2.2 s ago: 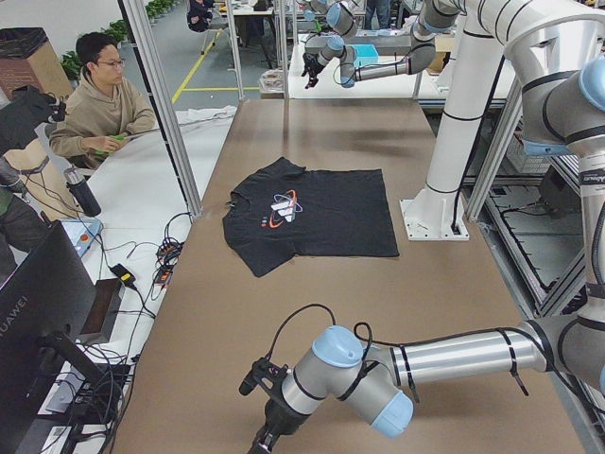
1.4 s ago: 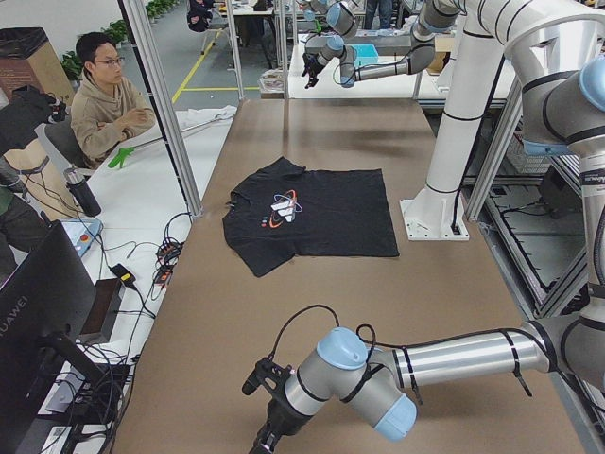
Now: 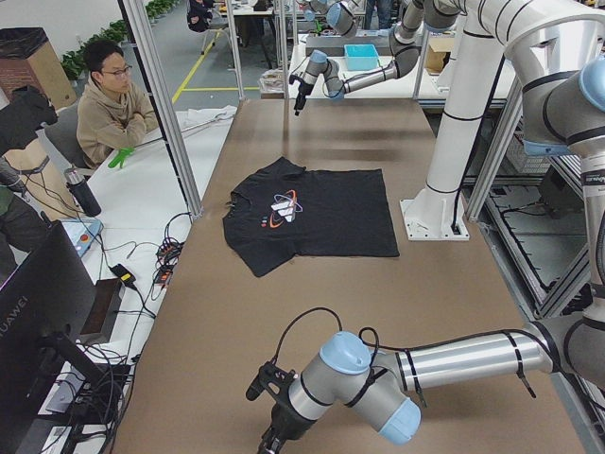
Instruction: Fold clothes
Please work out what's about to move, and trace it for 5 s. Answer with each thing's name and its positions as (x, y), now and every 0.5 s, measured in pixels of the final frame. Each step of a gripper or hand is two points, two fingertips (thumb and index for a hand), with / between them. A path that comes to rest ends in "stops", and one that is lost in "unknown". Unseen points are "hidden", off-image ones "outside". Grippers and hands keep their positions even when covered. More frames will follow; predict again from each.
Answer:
left gripper: outside outside outside outside outside outside outside outside (234, 340)/(240, 342) (240, 321)/(245, 323) (246, 299)/(251, 301)
right gripper: (295, 114)/(299, 115) (290, 129)/(294, 130) (286, 144)/(290, 145) (282, 157)/(286, 158) (283, 160)/(286, 161) (283, 162)/(286, 163) (283, 166)/(286, 167) (282, 170)/(285, 170) (281, 173)/(284, 174) stops
human hand on the right: outside outside outside (117, 122)/(113, 125) (120, 128)/(116, 131) (124, 134)/(119, 137) outside outside outside outside outside

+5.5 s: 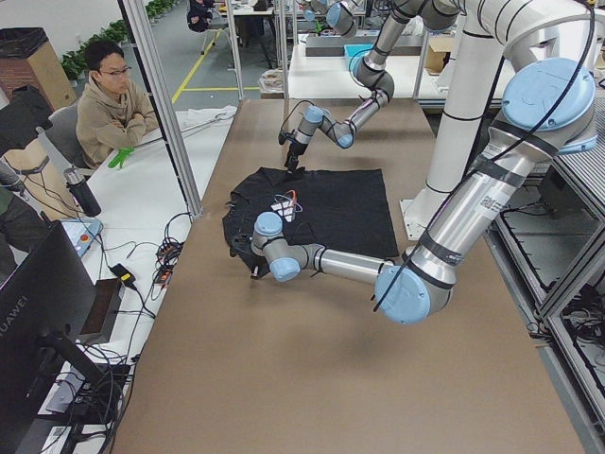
left gripper: (252, 277)/(257, 279) (254, 277)/(259, 279) (256, 277)/(260, 279) (259, 267)/(263, 268) (265, 238)/(268, 239) (270, 222)/(274, 223) (275, 220)/(279, 221) (283, 220)/(287, 222) (297, 224)/(302, 226) (319, 234)/(323, 236) (339, 241)/(343, 243)
right gripper: (287, 174)/(291, 175) (287, 174)/(291, 175) (287, 174)/(291, 175) (288, 174)/(291, 175) (288, 173)/(292, 174) (288, 173)/(292, 174) (288, 173)/(292, 174) (290, 172)/(293, 173) (293, 169)/(297, 170) (312, 166)/(316, 167) (342, 166)/(345, 167)

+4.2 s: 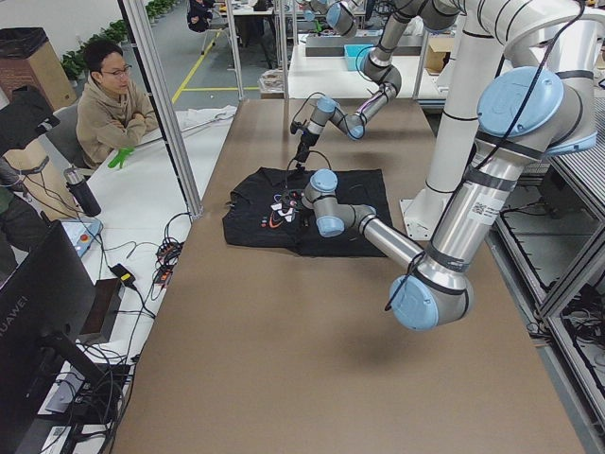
left gripper: (302, 225)/(307, 227) (329, 238)/(332, 240) (345, 242)/(349, 244) (356, 244)/(360, 247) (362, 245)/(365, 247) (380, 249)/(385, 251) (401, 254)/(405, 257) (402, 255)/(406, 259) (399, 255)/(402, 259) (397, 255)/(399, 258) (397, 245)/(399, 247)
right gripper: (295, 168)/(299, 169) (323, 165)/(326, 166) (353, 168)/(357, 168) (377, 169)/(381, 170) (379, 169)/(382, 170) (380, 168)/(383, 169) (381, 167)/(383, 168) stops

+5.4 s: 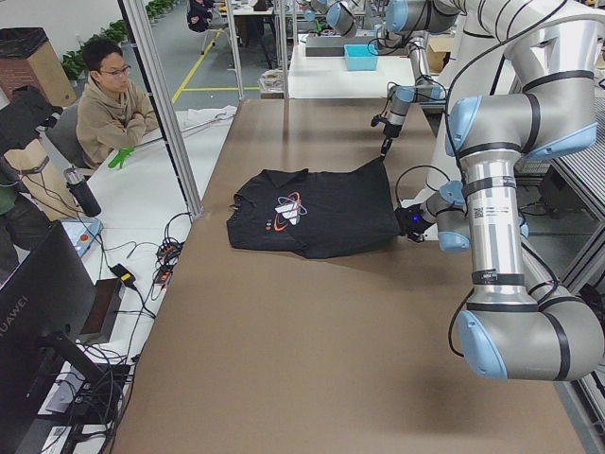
black printed T-shirt: (316, 212) (308, 212) (296, 212) (284, 212) (280, 211) (277, 210) stops
left gripper: (399, 234)/(401, 236) (371, 226)/(373, 228) (335, 221)/(337, 223) (298, 217)/(301, 219) (279, 225)/(282, 226) (262, 234)/(266, 235) (252, 239)/(256, 240) (249, 241)/(253, 242) stops
right gripper: (381, 157)/(384, 158) (358, 148)/(360, 149) (329, 143)/(332, 144) (301, 138)/(304, 139) (285, 144)/(288, 145) (271, 151)/(274, 152) (270, 158)/(273, 158) (282, 162)/(286, 163) (295, 167)/(298, 168) (304, 170)/(307, 171) (306, 169)/(310, 170)

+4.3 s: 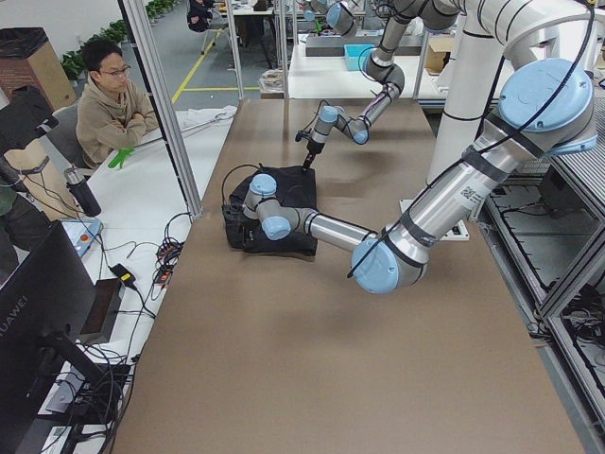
black printed T-shirt: (274, 212) (274, 212) (274, 212) (281, 210) (297, 206) (312, 205) (326, 205) (333, 204) (333, 204) (328, 206) (316, 211)
left gripper: (244, 244)/(250, 246) (245, 241)/(251, 243) (247, 238)/(252, 240) (249, 235)/(254, 237) (258, 234)/(263, 236) (276, 238)/(281, 241) (293, 242)/(299, 245) (302, 246)/(307, 248) (304, 249)/(308, 251) (295, 246)/(298, 248) (269, 235)/(273, 236)
right gripper: (302, 170)/(306, 171) (305, 170)/(309, 170) (308, 169)/(311, 170) (321, 164)/(324, 165) (345, 159)/(348, 160) (360, 165)/(364, 165) (376, 170)/(380, 171) (380, 174)/(385, 174) (376, 174)/(380, 174) (372, 175)/(376, 175) (368, 174)/(372, 174)

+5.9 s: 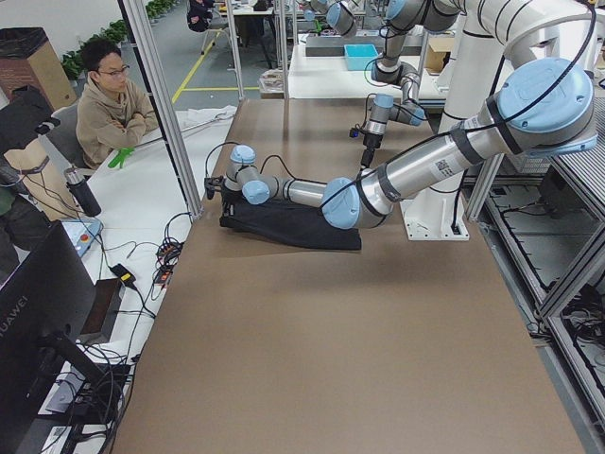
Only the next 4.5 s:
black printed T-shirt: (294, 219) (292, 220) (291, 220) (291, 220) (291, 220) (293, 219) (303, 213) (309, 210) stops
left gripper: (225, 215)/(229, 216) (230, 224)/(234, 225) (233, 230)/(237, 232) stops
right gripper: (360, 172)/(365, 173) (355, 183)/(359, 184) (351, 192)/(354, 193) (350, 197)/(354, 198) (349, 201)/(353, 203) (351, 202)/(354, 203) (358, 188)/(362, 189) (356, 184)/(360, 185) (345, 187)/(349, 188) (334, 191)/(338, 192)

